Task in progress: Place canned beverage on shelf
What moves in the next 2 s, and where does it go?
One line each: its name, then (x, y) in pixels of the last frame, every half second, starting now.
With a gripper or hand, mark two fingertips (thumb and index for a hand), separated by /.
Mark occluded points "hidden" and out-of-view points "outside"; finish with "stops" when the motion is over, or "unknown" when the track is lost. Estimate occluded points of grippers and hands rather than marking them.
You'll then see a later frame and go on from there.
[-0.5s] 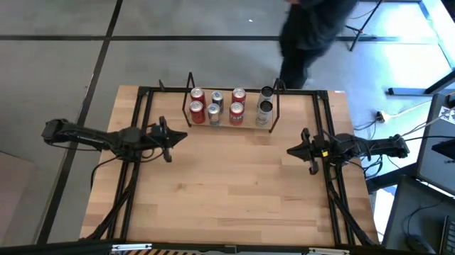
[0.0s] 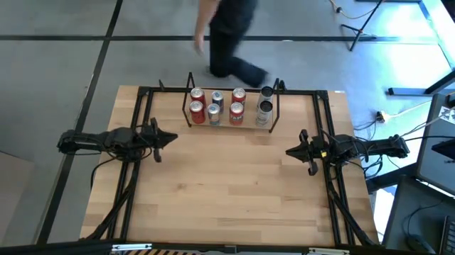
passer-by's hand: (195, 49)/(200, 55) (154, 53)/(157, 59) (10, 33)/(16, 36) outside outside
robot's left gripper: (178, 135)/(178, 136) (180, 144)/(180, 145) (180, 150)/(180, 151) stops

